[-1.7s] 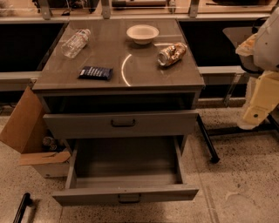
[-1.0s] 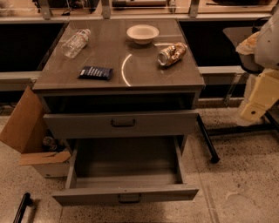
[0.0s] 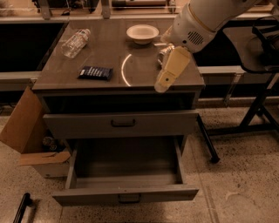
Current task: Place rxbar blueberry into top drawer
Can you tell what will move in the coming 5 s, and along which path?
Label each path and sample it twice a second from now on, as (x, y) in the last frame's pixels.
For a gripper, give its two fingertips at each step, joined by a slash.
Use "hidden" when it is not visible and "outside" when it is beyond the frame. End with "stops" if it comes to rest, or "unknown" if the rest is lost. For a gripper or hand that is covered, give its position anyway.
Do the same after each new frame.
dark blue snack bar: (95, 73) (95, 73) (95, 73) (95, 73) (95, 73) (95, 73) (95, 73) (95, 73) (95, 73) (96, 72) (99, 68)
gripper: (160, 90)/(160, 80) (149, 84)/(149, 75) (138, 79)/(139, 70) (121, 78)/(122, 69) (112, 78)/(114, 69) (106, 78)/(108, 69) (99, 79)/(102, 69) (92, 80)/(95, 70) (89, 80)/(92, 70) (90, 77)/(92, 70) (92, 72)/(94, 67)

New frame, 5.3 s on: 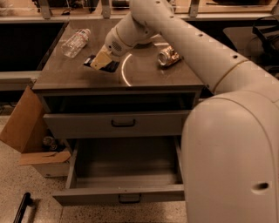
dark blue snack bar: (102, 64) (103, 70) (102, 77) (103, 88) (103, 113) (104, 139) (104, 148) (112, 158) (123, 169) (127, 169) (129, 166)
gripper: (94, 68)/(95, 63) (95, 75)/(97, 69) (95, 81)/(96, 76) (95, 92)/(96, 87) (95, 118)/(97, 113) (96, 144)/(97, 139) (96, 153)/(97, 147) (104, 163)/(105, 157) (114, 173)/(115, 169) (119, 173)/(120, 168) (122, 171)/(122, 166)

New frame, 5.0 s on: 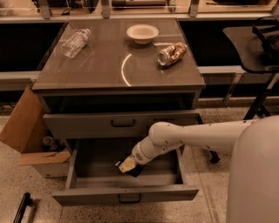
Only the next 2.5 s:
dark blue snack bar: (129, 166) (128, 165) (124, 166) (122, 168) (123, 173) (123, 177)
gripper: (122, 171)/(122, 166) (121, 169)/(121, 165) (118, 169)/(118, 165) (116, 171)/(116, 166) (116, 174)/(116, 167) (115, 176)/(115, 168)

